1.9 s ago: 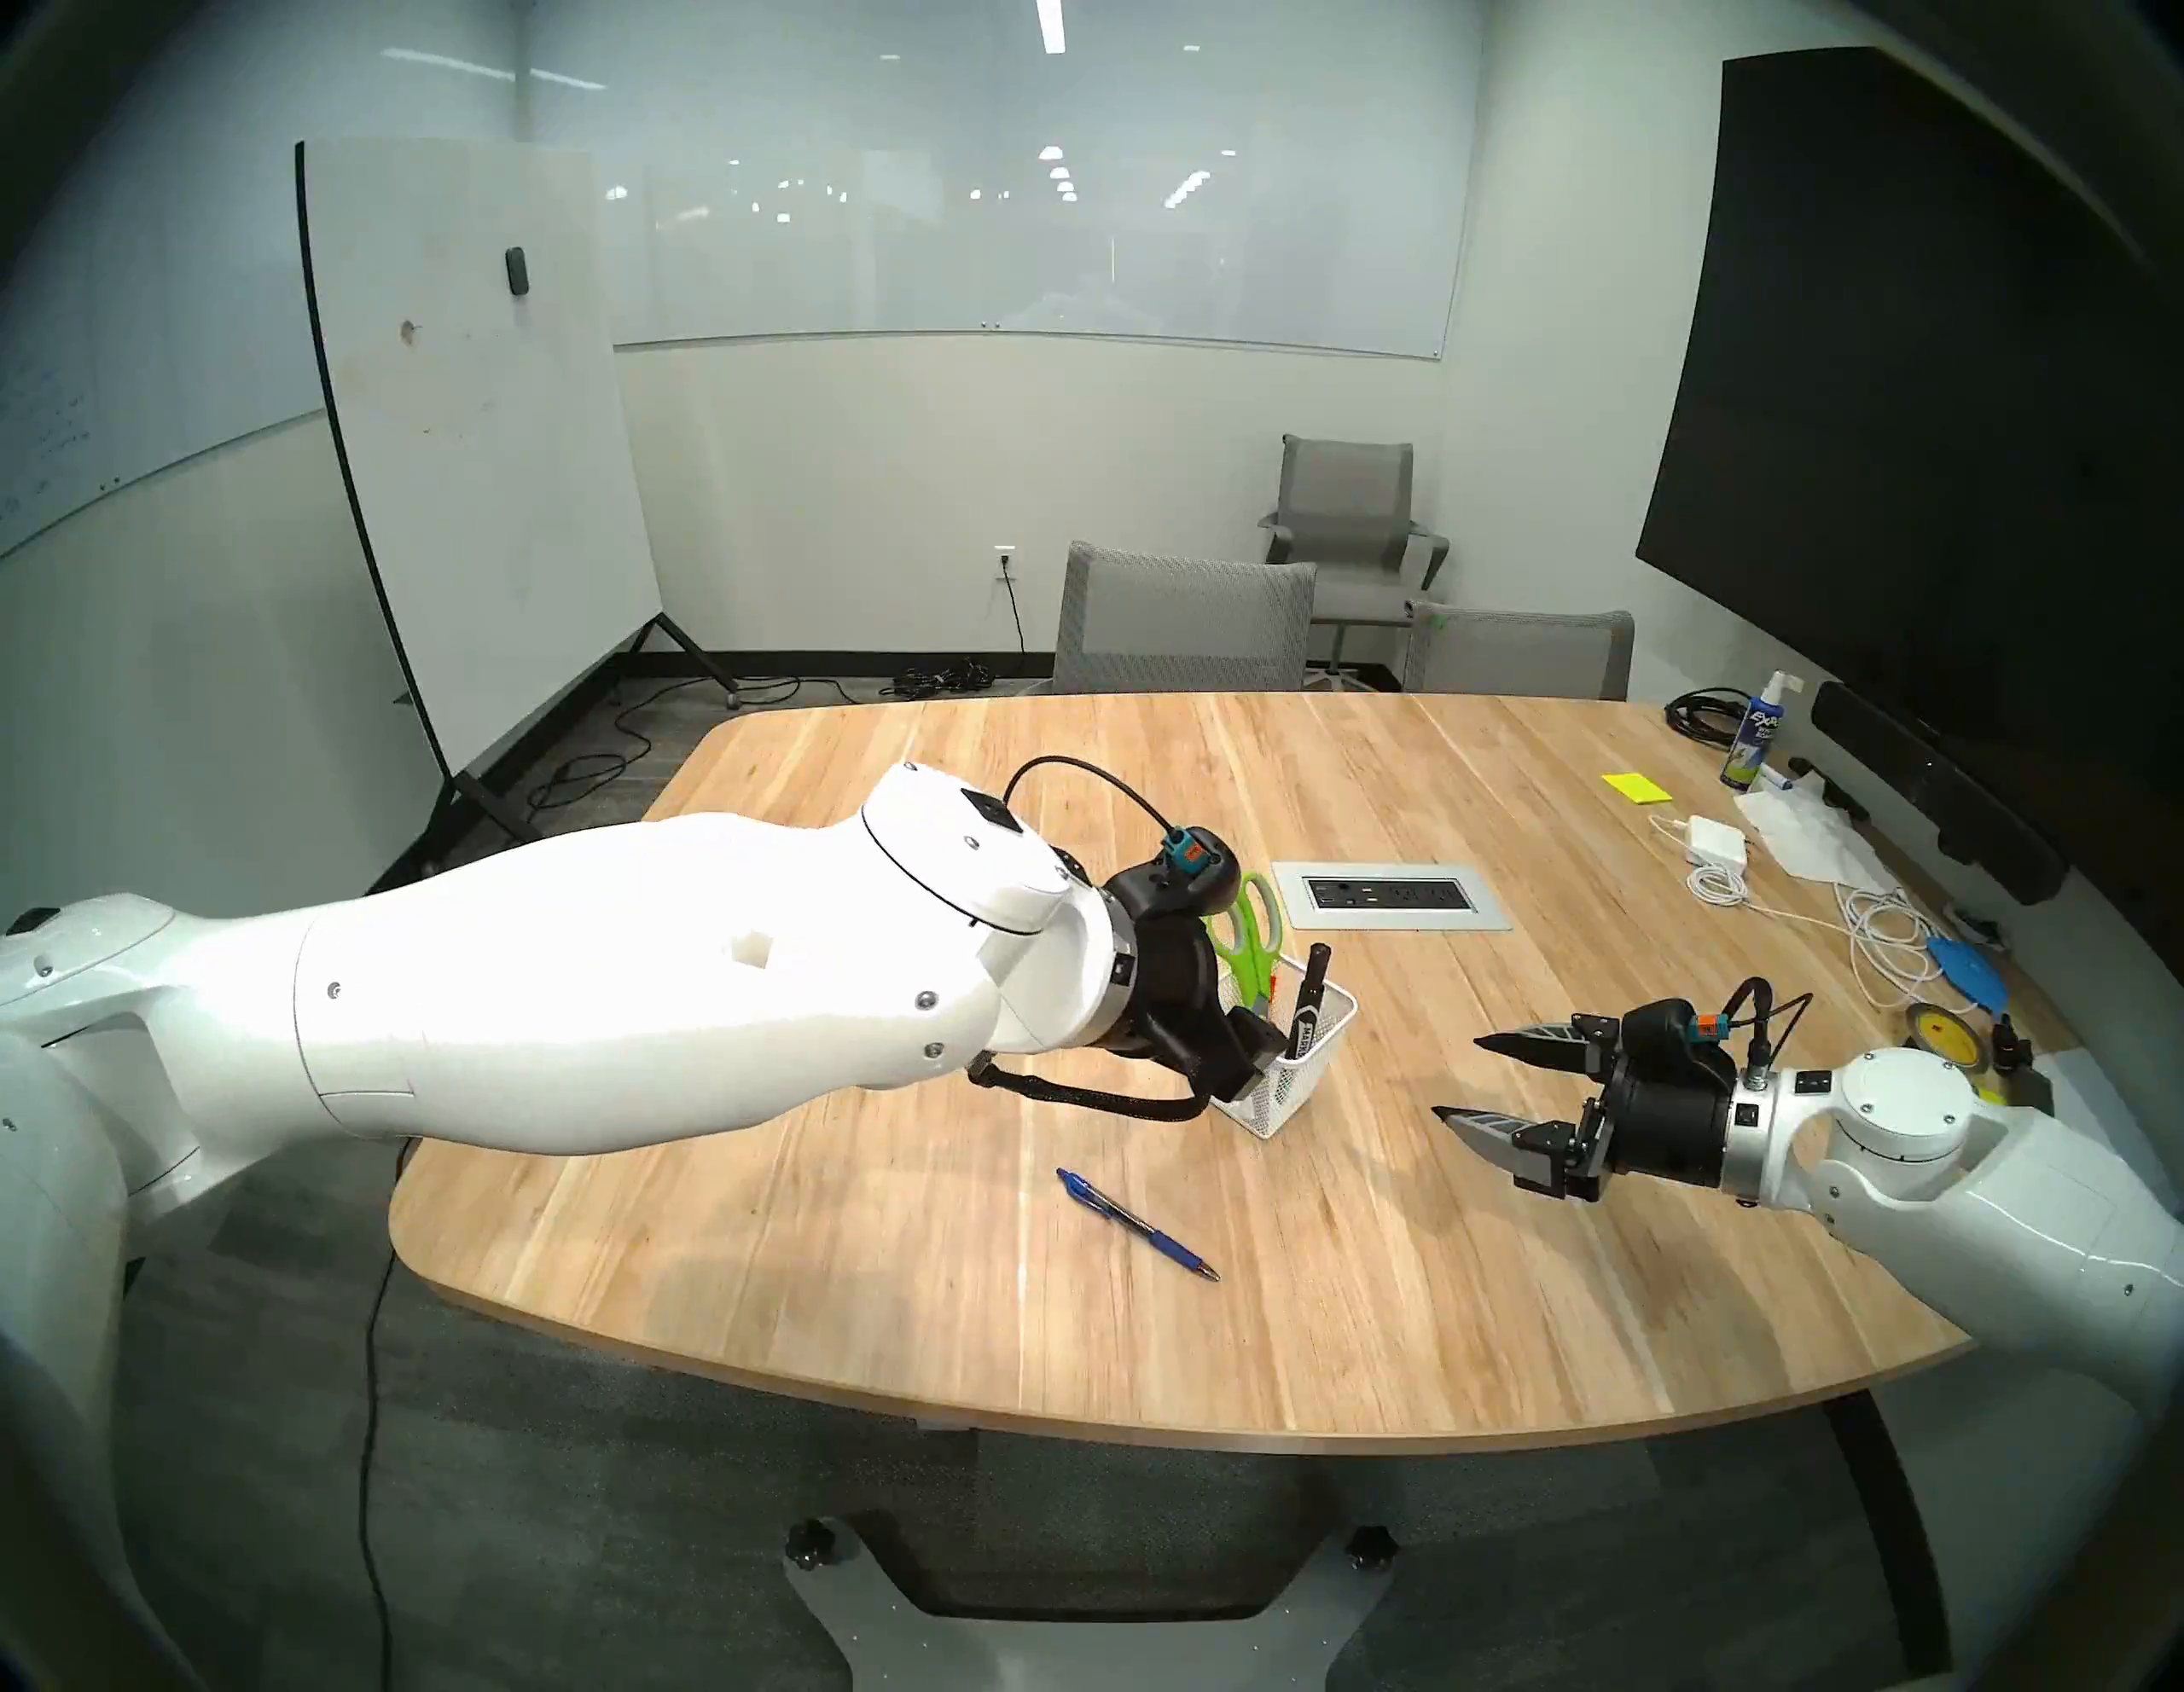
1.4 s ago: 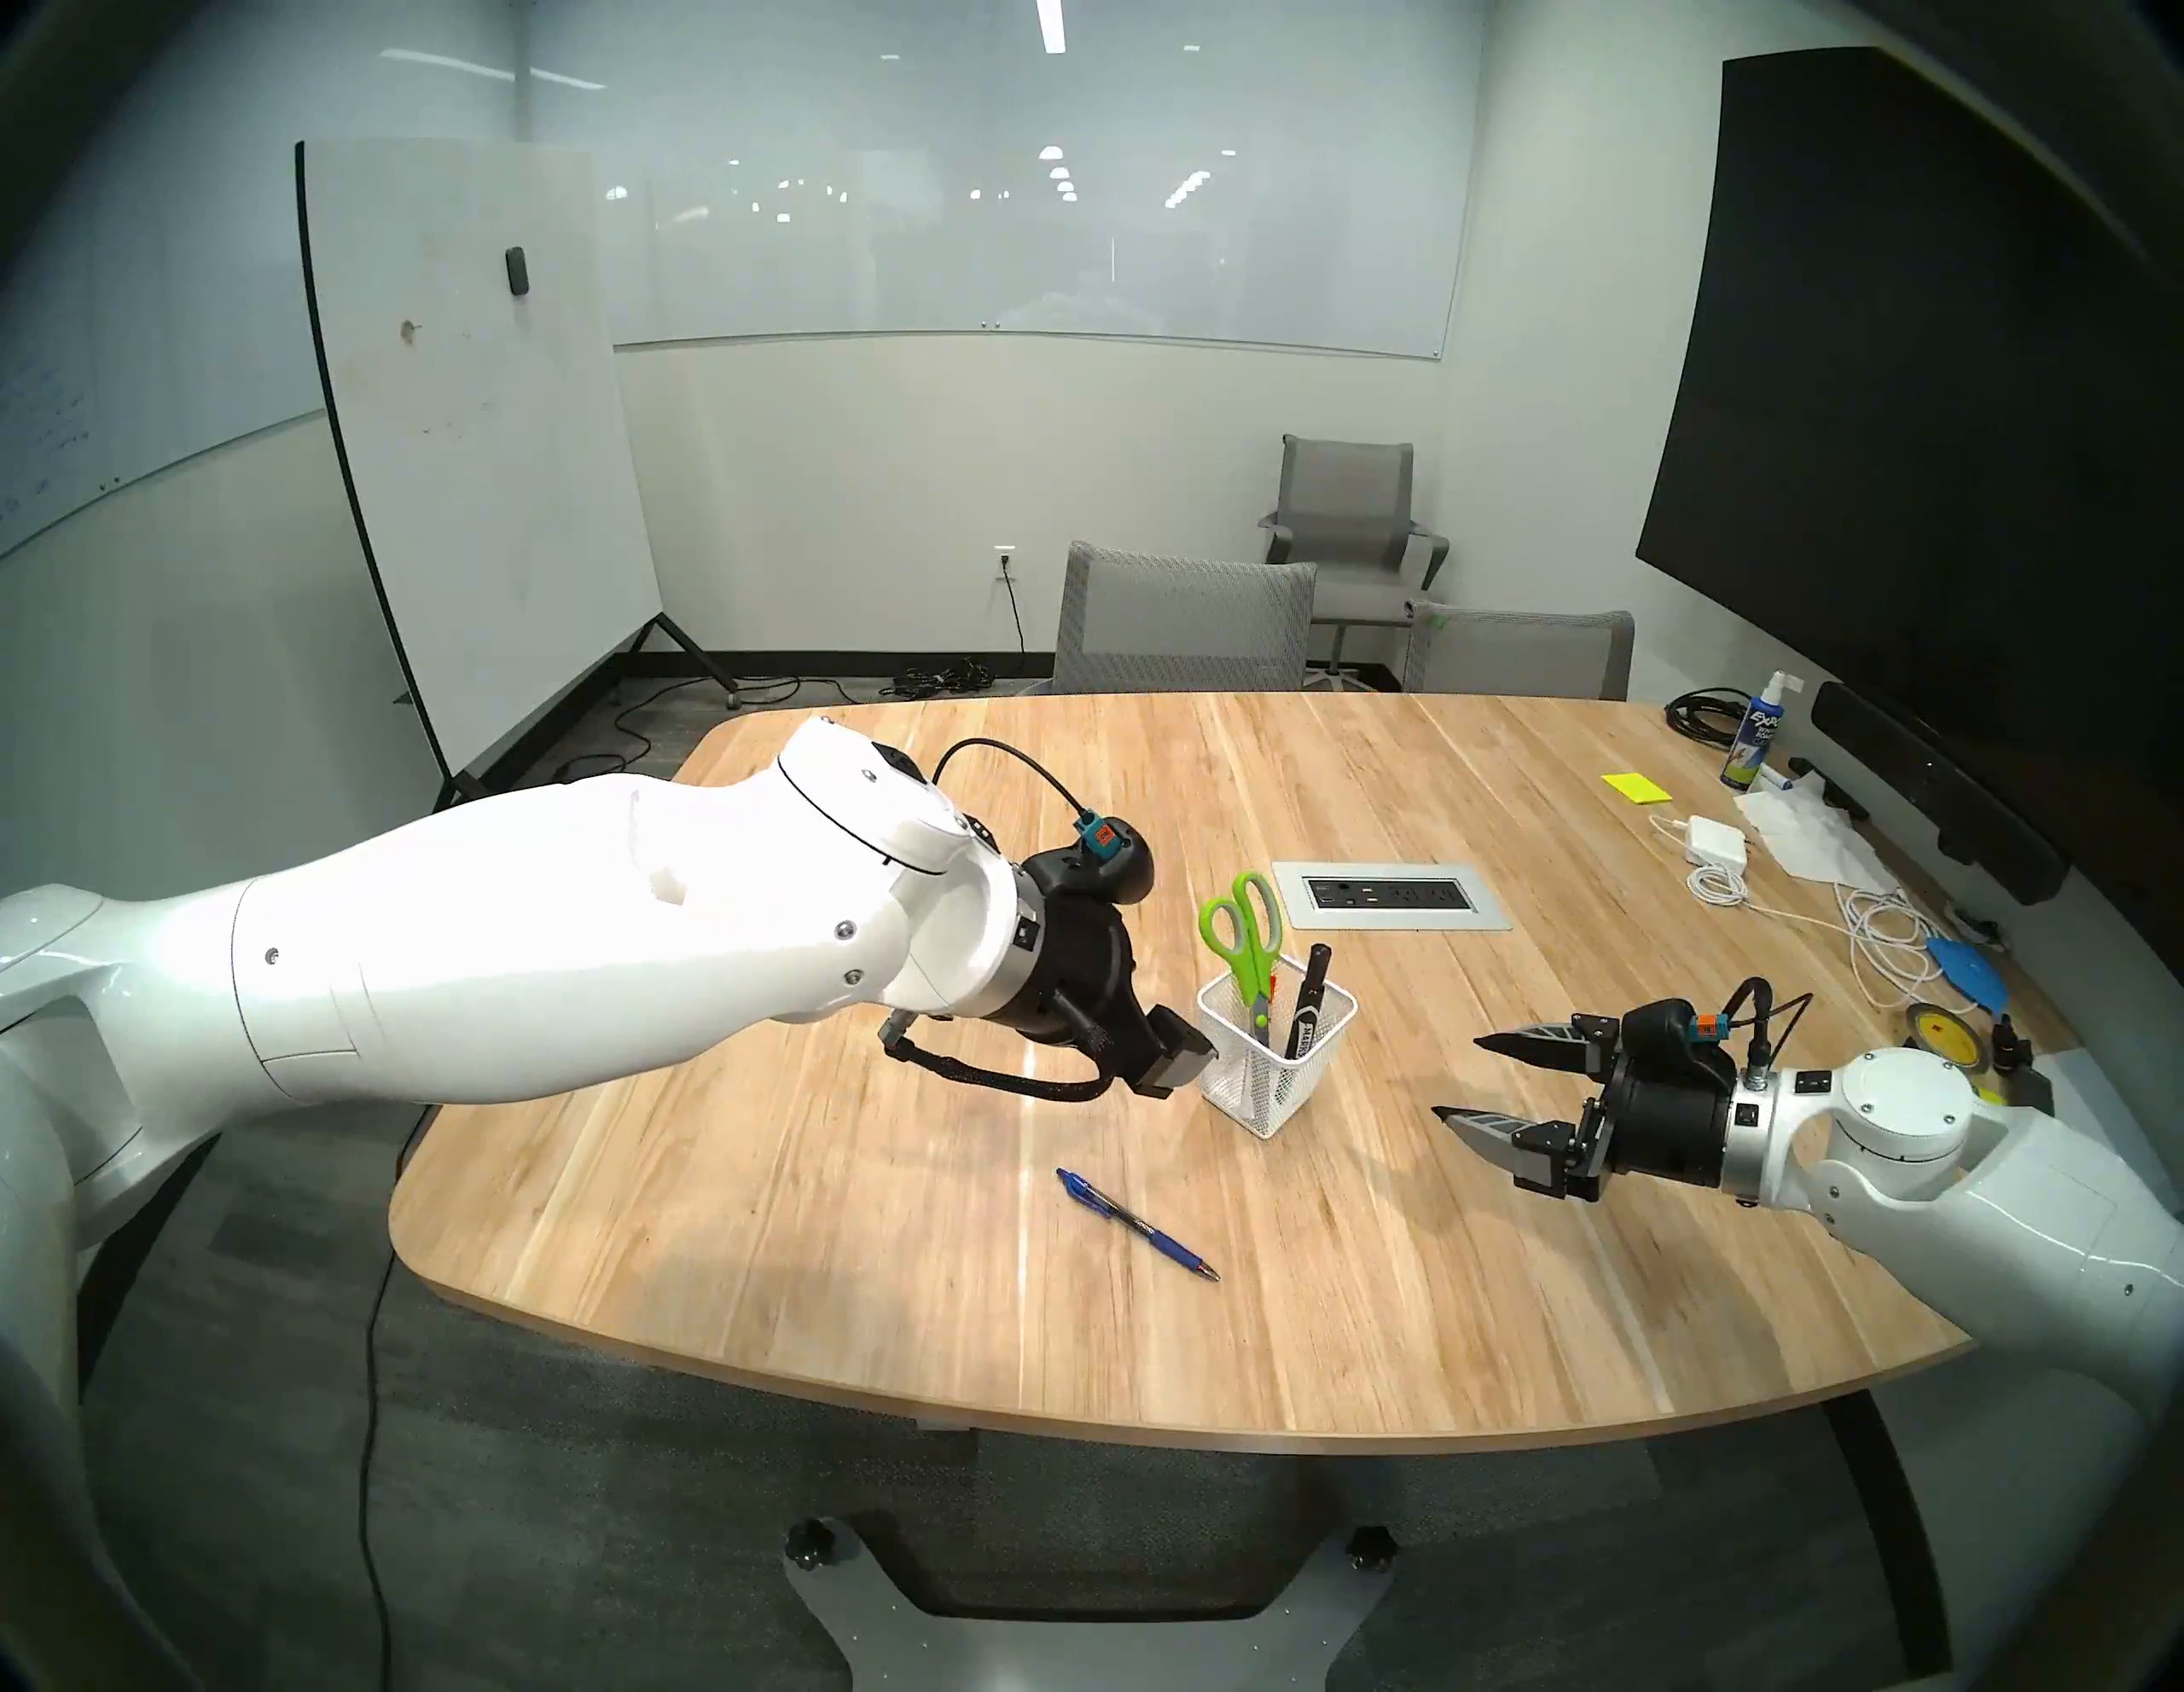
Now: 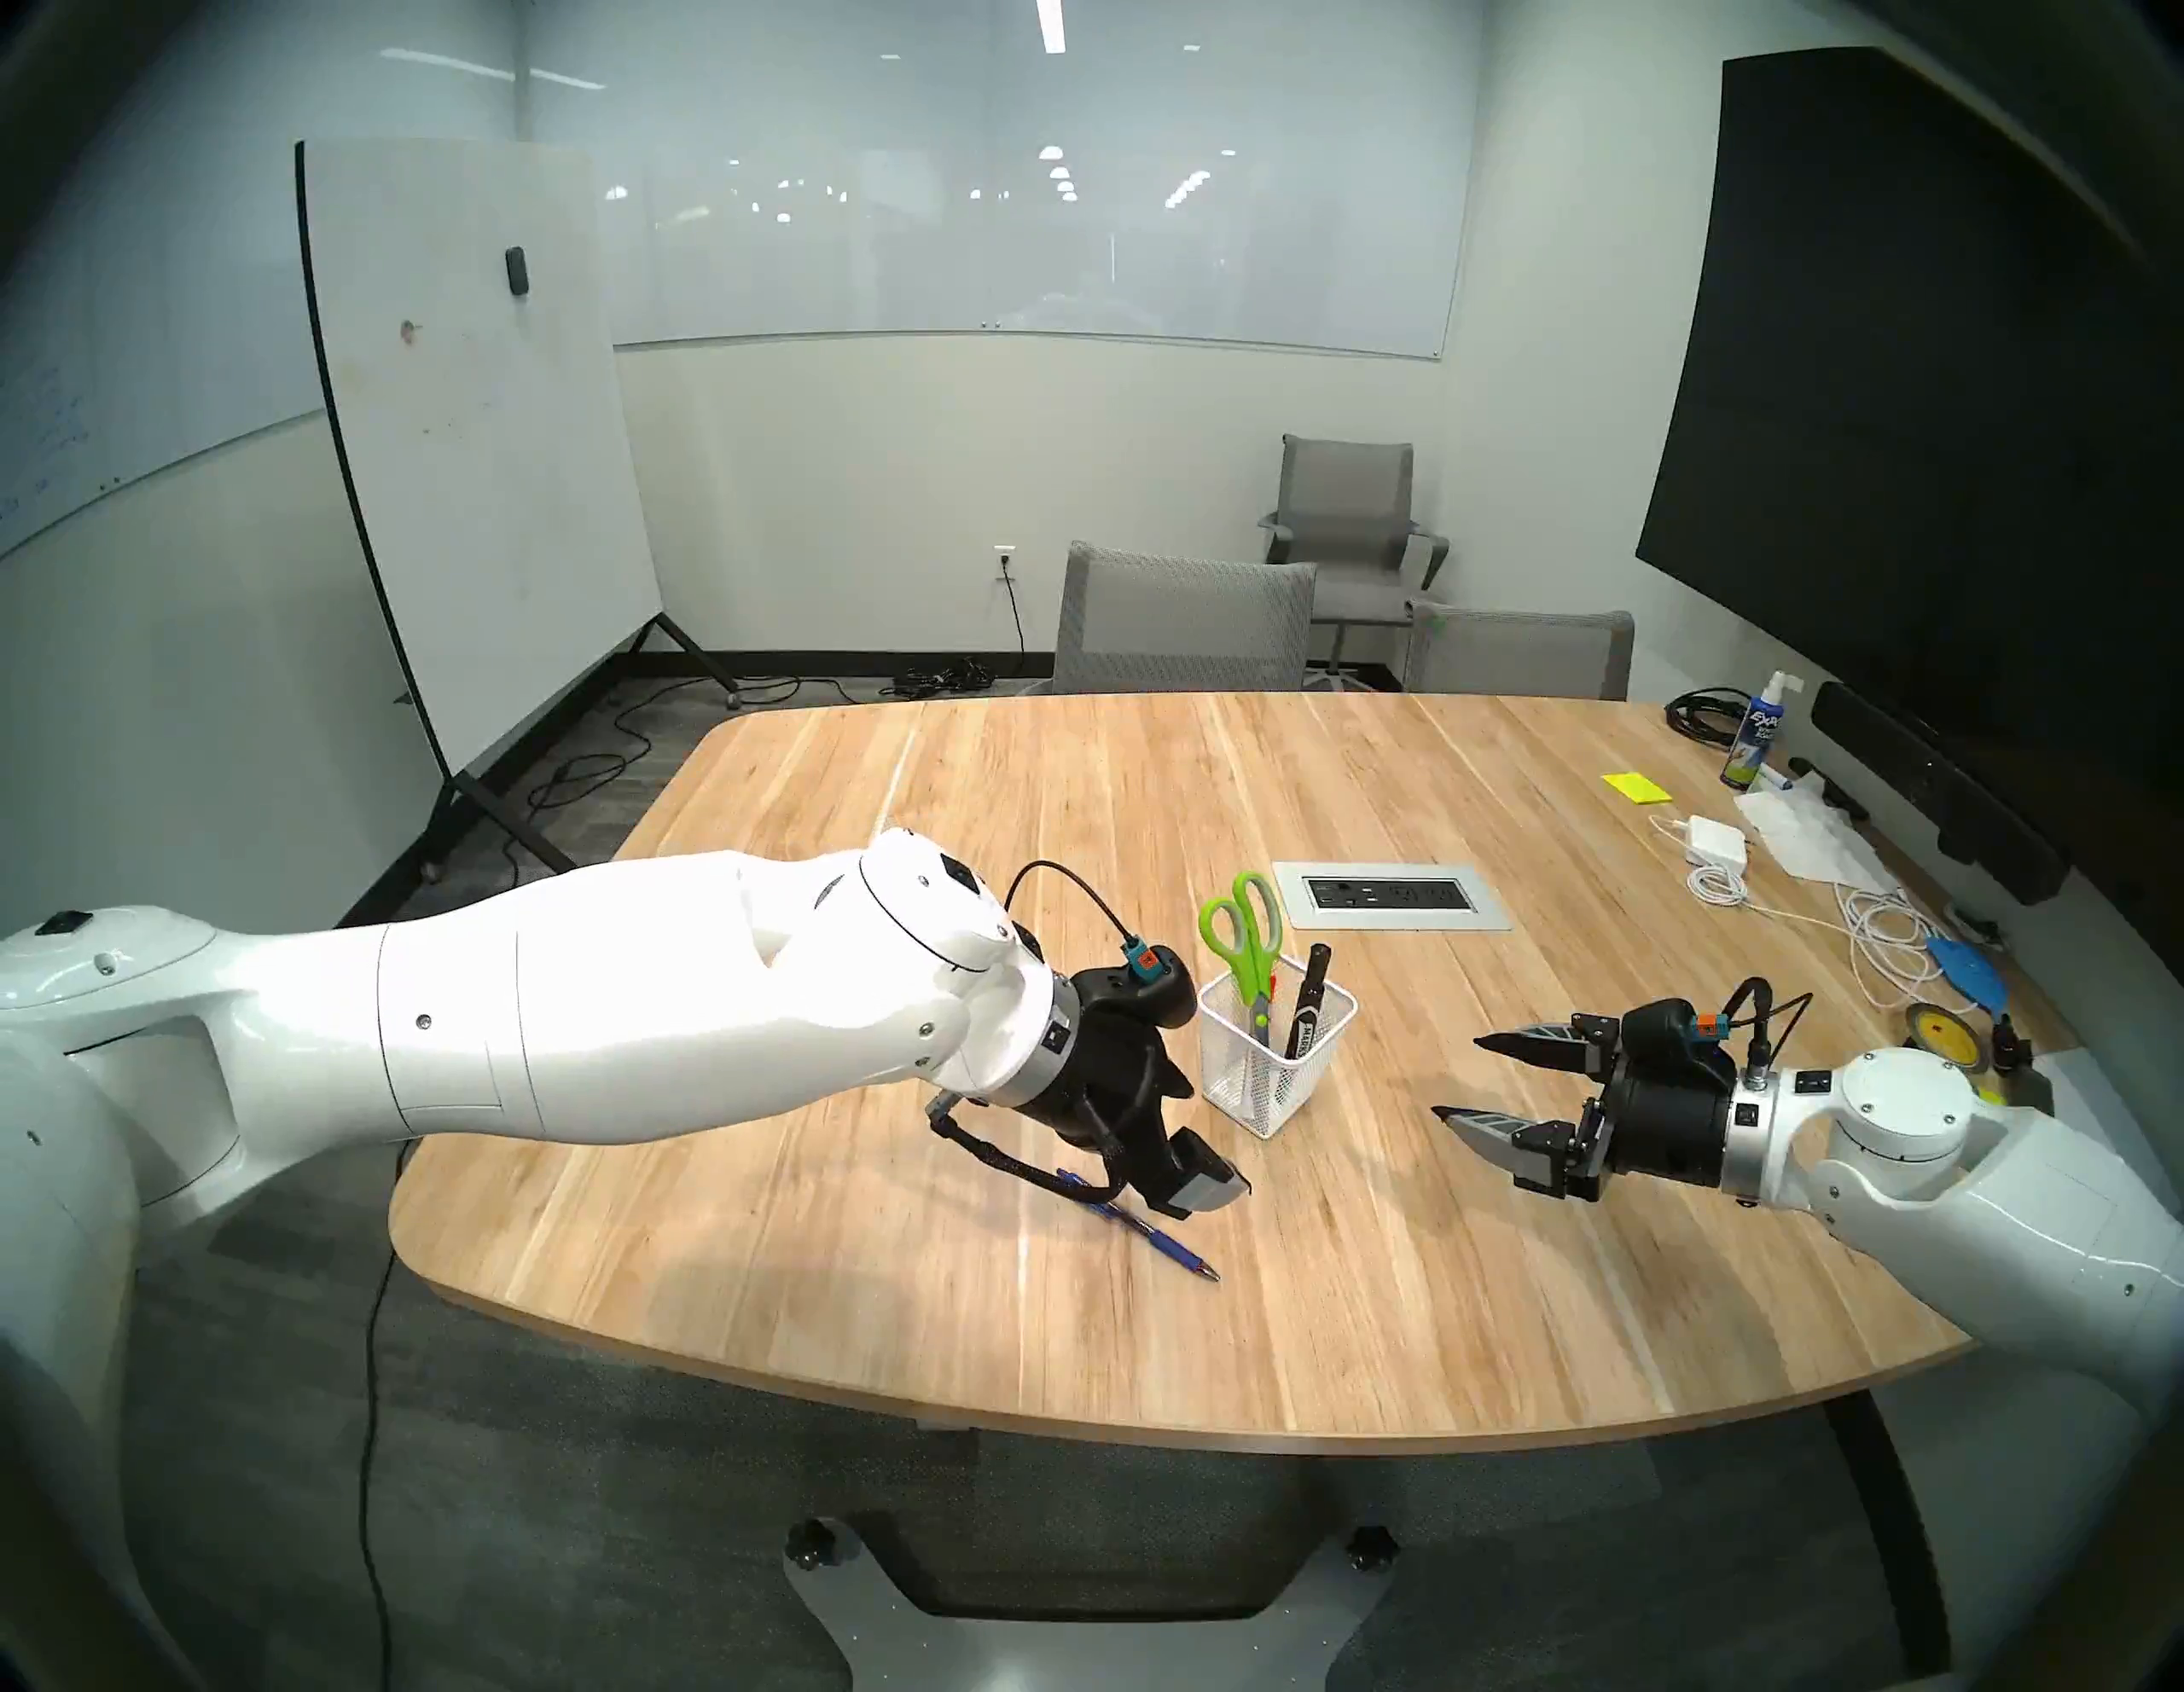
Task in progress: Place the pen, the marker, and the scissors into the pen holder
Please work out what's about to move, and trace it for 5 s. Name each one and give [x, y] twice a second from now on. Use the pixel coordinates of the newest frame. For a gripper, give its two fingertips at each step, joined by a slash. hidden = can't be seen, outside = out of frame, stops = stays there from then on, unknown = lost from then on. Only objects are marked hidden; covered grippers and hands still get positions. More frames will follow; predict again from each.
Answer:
blue pen: [1136, 1225] [1136, 1225] [1136, 1225] [1136, 1225] [1136, 1225] [1135, 1228] [1130, 1242] [1130, 1242] [1136, 1262] [1145, 1272] [1155, 1267]
robot's left gripper: [1194, 1093]/[1246, 1179] [1187, 1140]/[1228, 1233] [1158, 1165]/[1191, 1260] [1140, 1166]/[1170, 1261] [1144, 1180]/[1171, 1274] [1143, 1203]/[1167, 1298] [1134, 1217]/[1156, 1311] [1141, 1215]/[1164, 1309] [1148, 1237]/[1162, 1292] [1156, 1259]/[1162, 1282] [1166, 1261]/[1170, 1275]

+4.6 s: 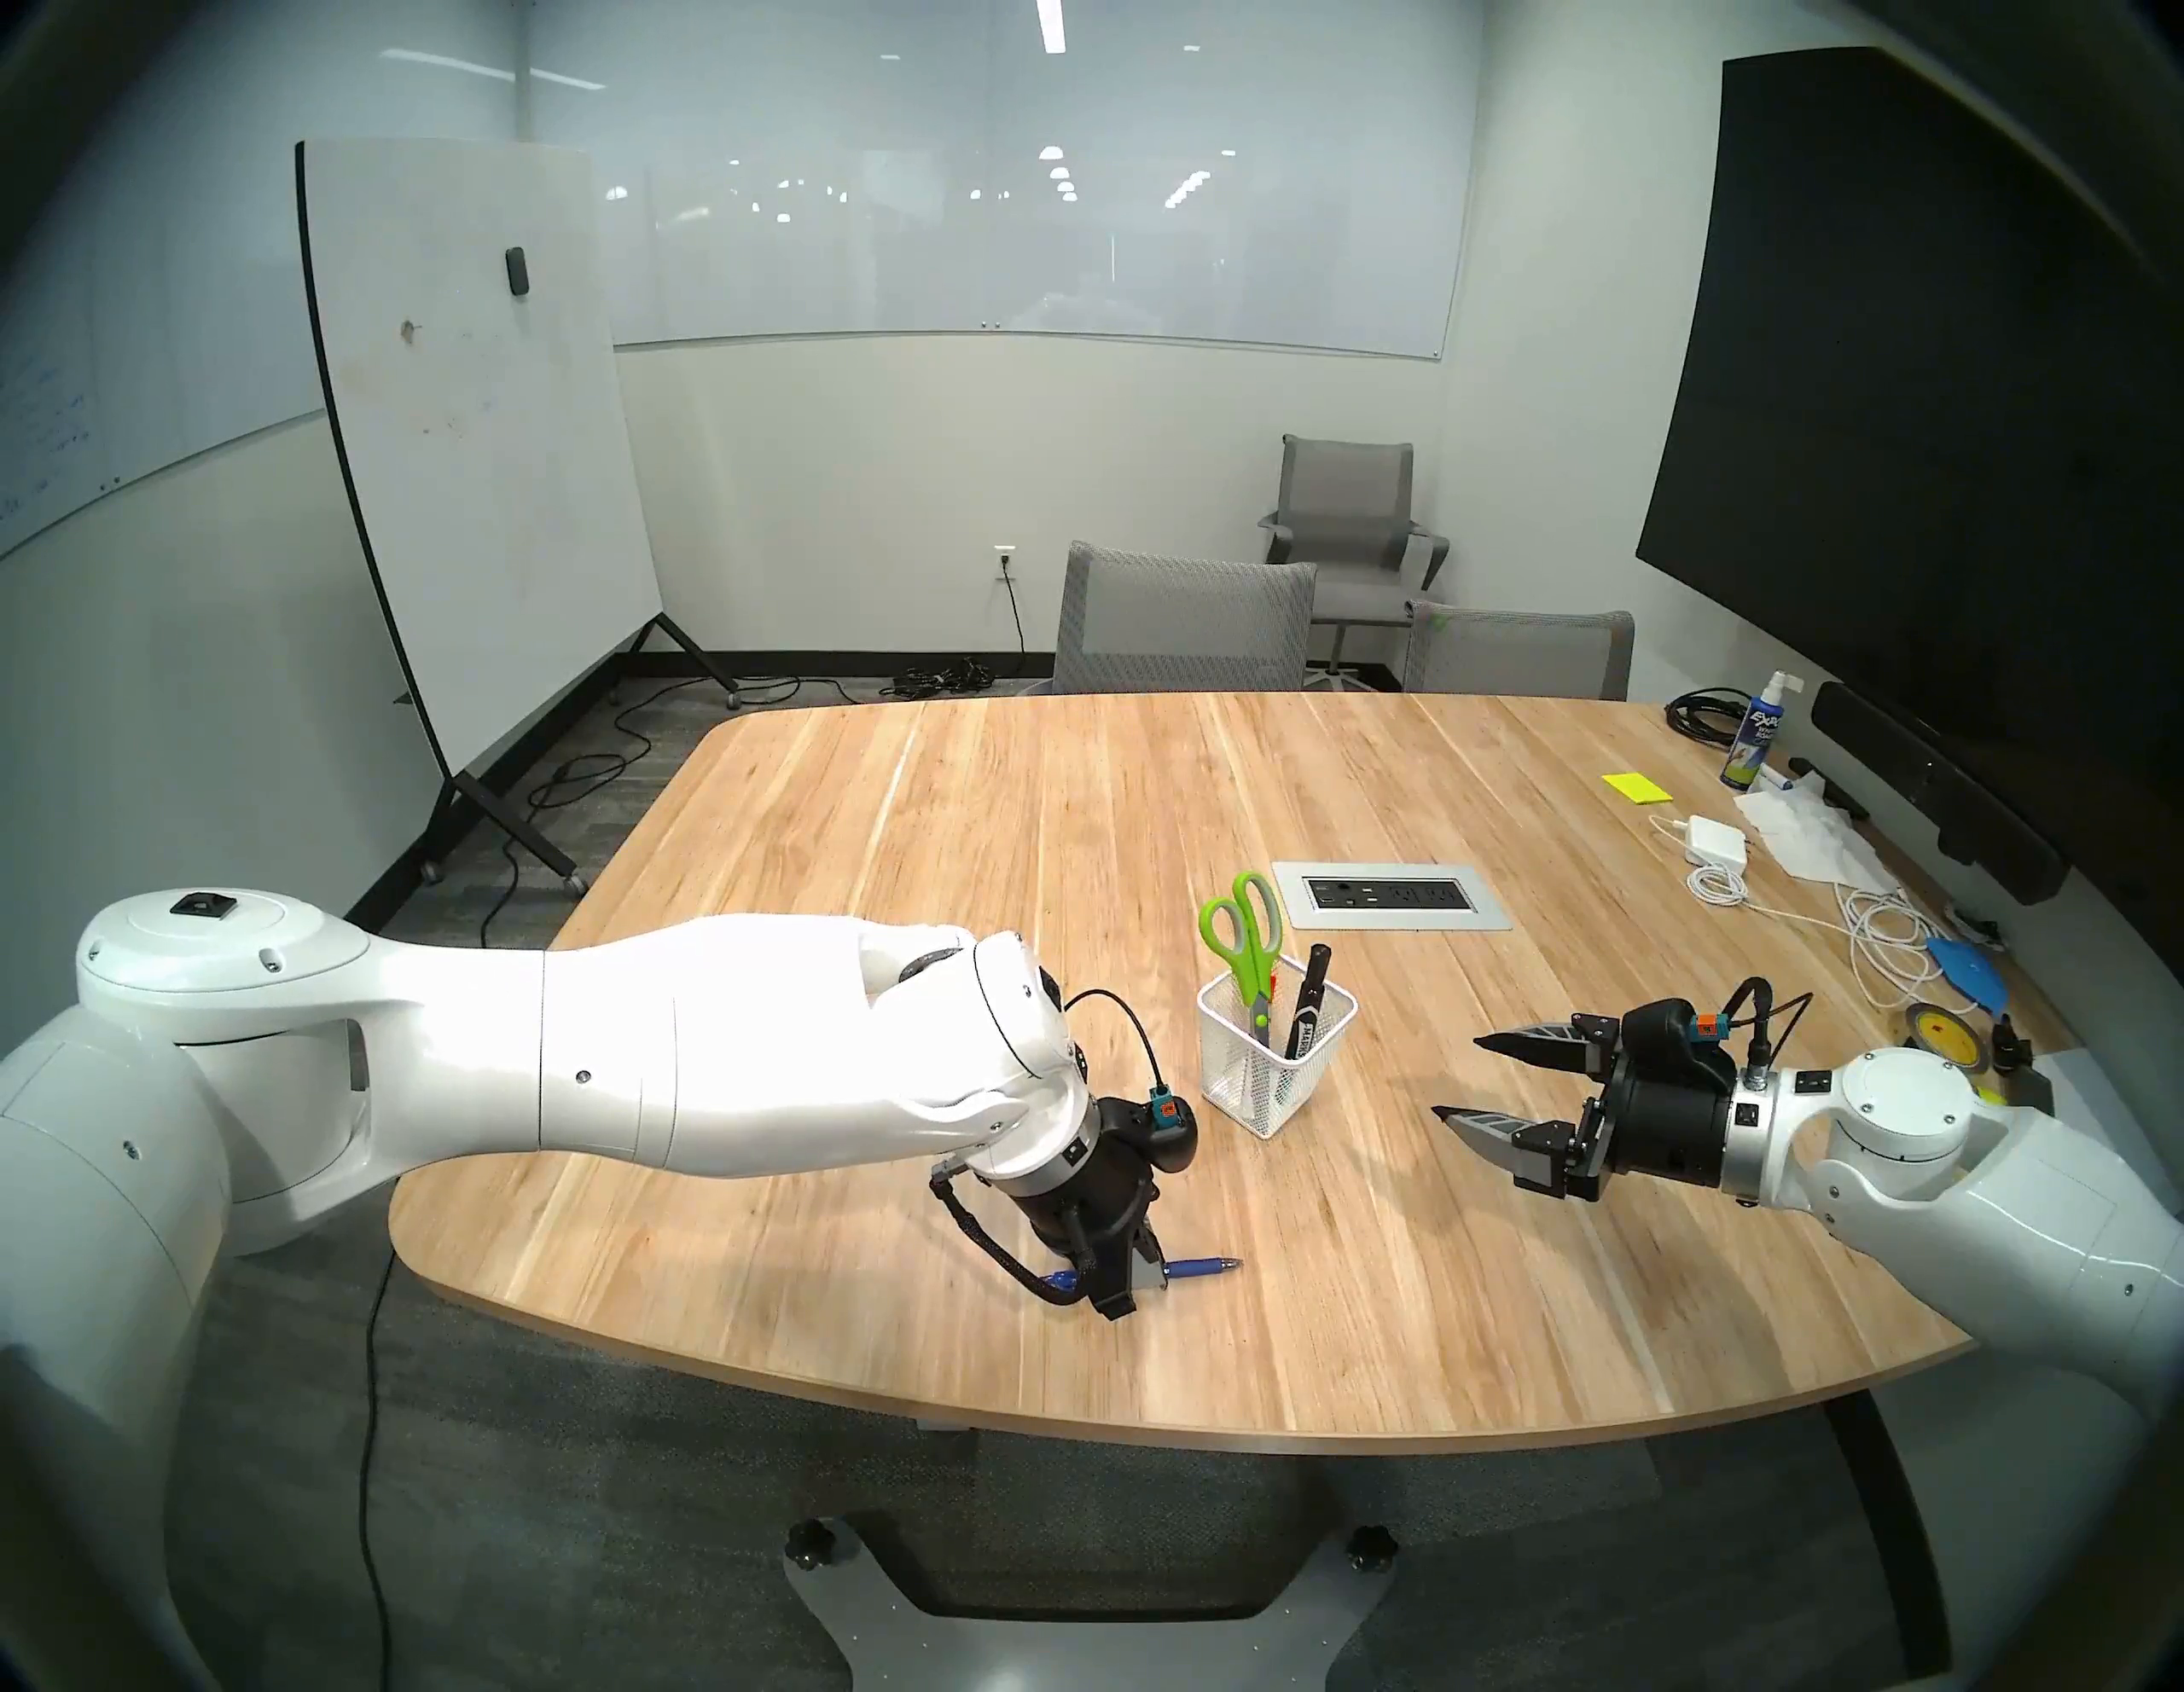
blue pen: [1147, 1272] [1157, 1266] [1191, 1228] [1242, 1168] [1288, 1115] [1346, 1083] [1373, 1080] [1391, 1082] [1409, 1085] stops
robot's left gripper: [1157, 1259]/[1163, 1283] [1174, 1255]/[1179, 1270] [1210, 1219]/[1214, 1231] [1251, 1160]/[1257, 1171] [1285, 1108]/[1293, 1119] [1346, 1075]/[1354, 1087] [1387, 1080]/[1395, 1092] [1400, 1076]/[1408, 1085] [1407, 1081]/[1415, 1091] stops
robot's right gripper: [1480, 1045]/[1439, 1111] [1480, 1045]/[1439, 1111] [1479, 1045]/[1439, 1111] [1479, 1045]/[1439, 1111] [1479, 1045]/[1439, 1112] [1471, 1043]/[1432, 1111] [1463, 1033]/[1421, 1100] [1432, 1046]/[1430, 1049] stops

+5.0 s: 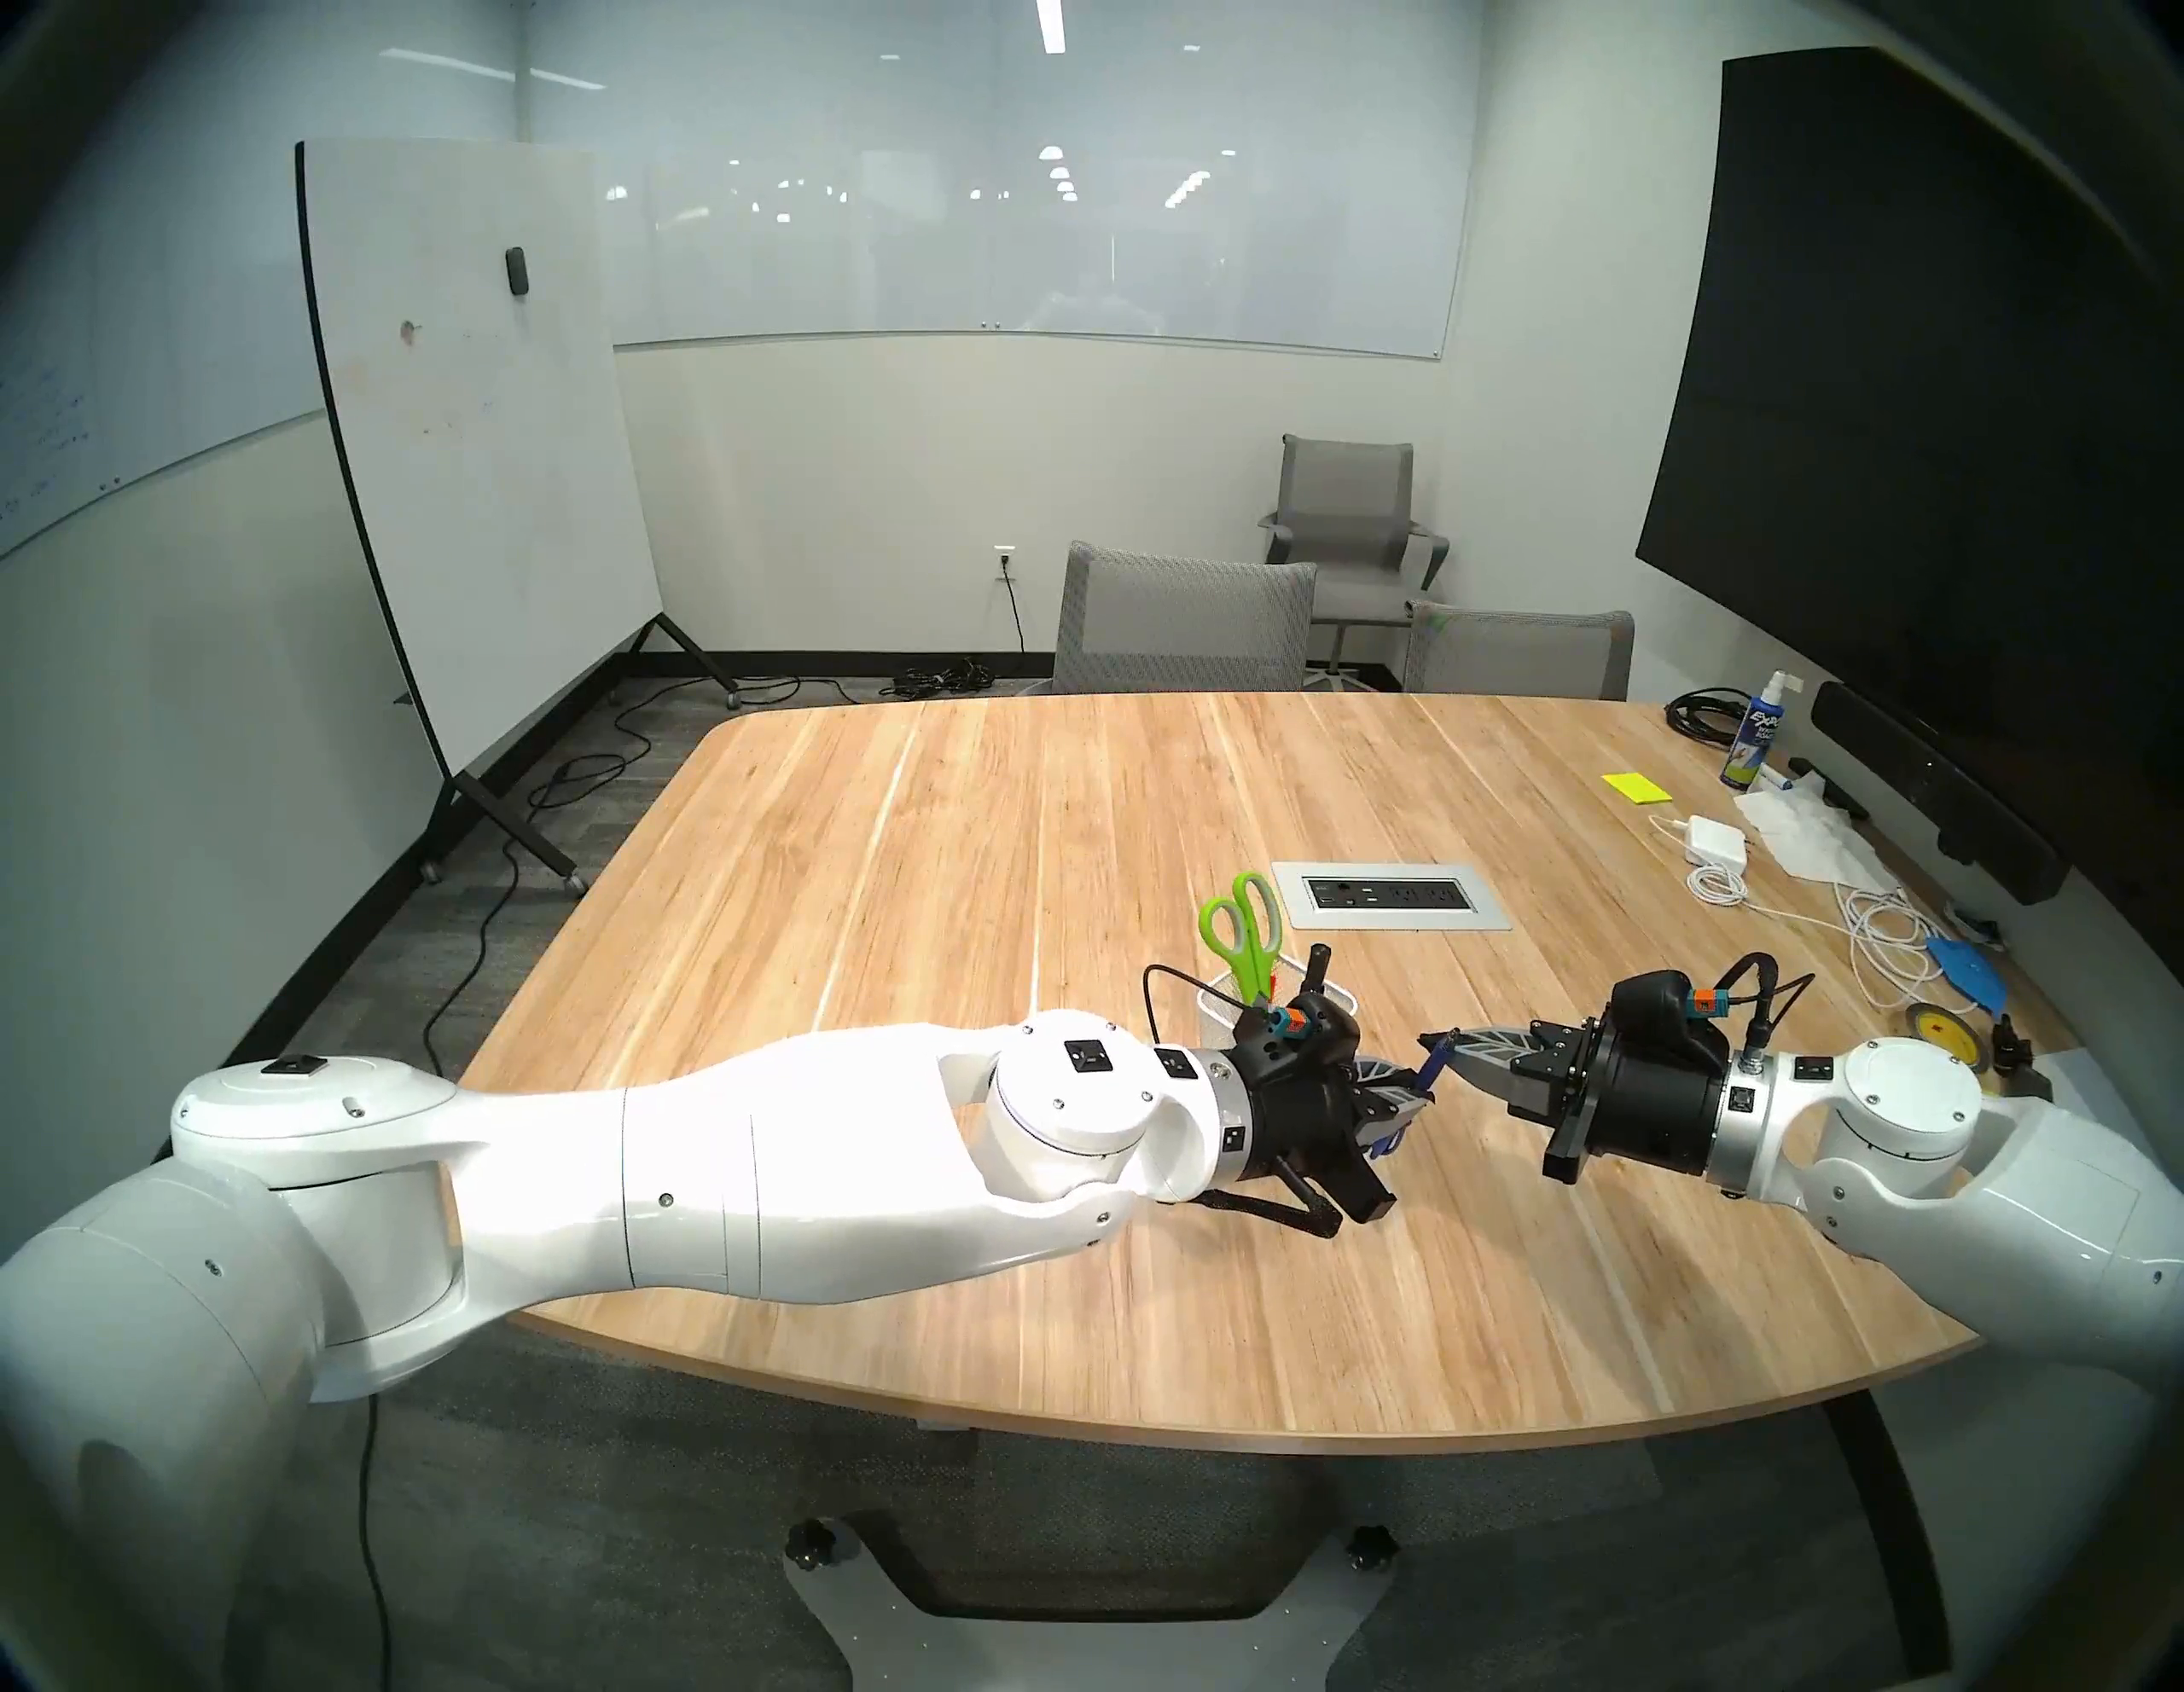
blue pen: [1416, 1092] [1416, 1069] [1433, 1067] [1407, 1084] [1342, 1072] [1293, 1040] [1269, 999] [1258, 961] [1256, 938] [1264, 938] [1265, 965]
robot's left gripper: [1420, 1082]/[1428, 1091] [1418, 1056]/[1425, 1065] [1437, 1053]/[1444, 1063] [1415, 1076]/[1422, 1086] [1344, 1067]/[1353, 1077] [1292, 1037]/[1301, 1047] [1271, 988]/[1280, 998] [1269, 952]/[1278, 960] [1256, 923]/[1264, 931] [1277, 913]/[1285, 921] [1279, 952]/[1287, 959]
robot's right gripper: [1430, 1044]/[1428, 1046] [1435, 1040]/[1433, 1043] [1437, 1037]/[1435, 1039] [1438, 1040]/[1436, 1042] [1452, 1018]/[1407, 1086] stops

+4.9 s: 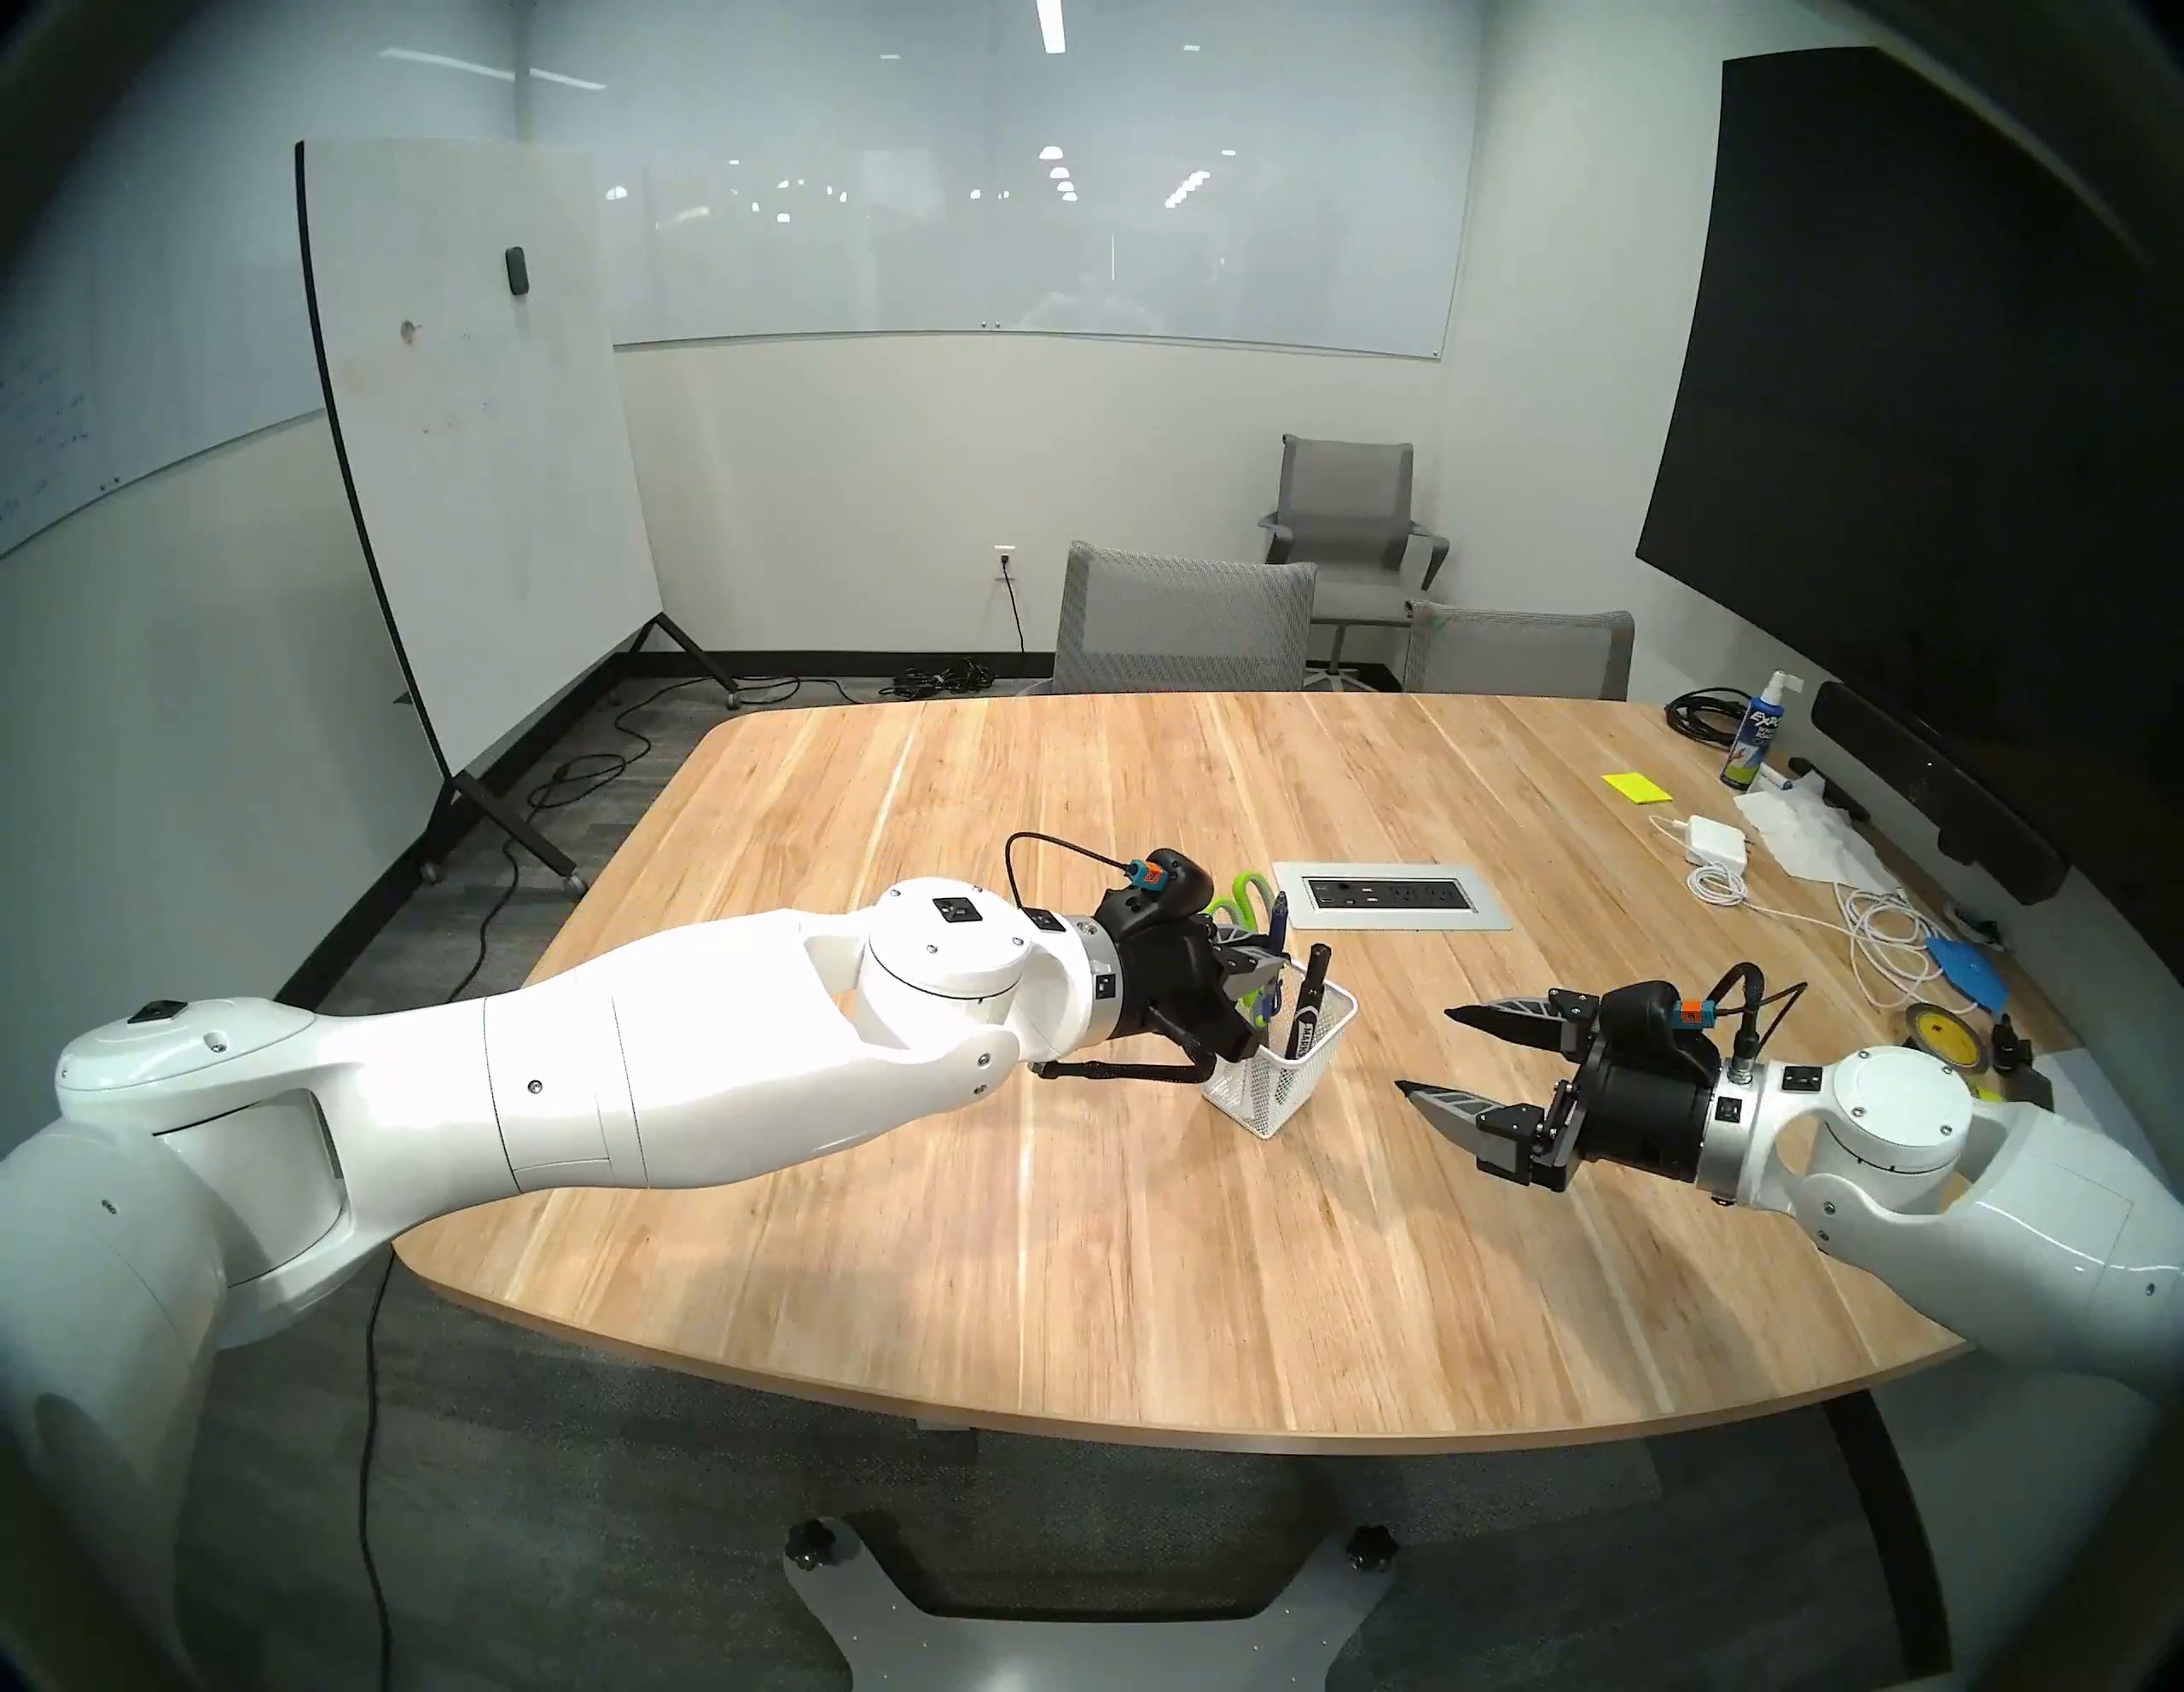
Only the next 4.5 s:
blue pen: [1266, 959] [1262, 988] [1250, 1006] [1241, 1010] [1251, 1018] [1240, 1032] stops
robot's left gripper: [1278, 943]/[1286, 951] [1273, 970]/[1280, 976] [1239, 975]/[1247, 981] [1248, 979]/[1255, 985] [1256, 986]/[1264, 993] [1244, 978]/[1279, 1006] [1243, 957]/[1289, 997] [1262, 949]/[1314, 999] [1248, 1014]/[1313, 1078] [1176, 1061]/[1256, 1132]

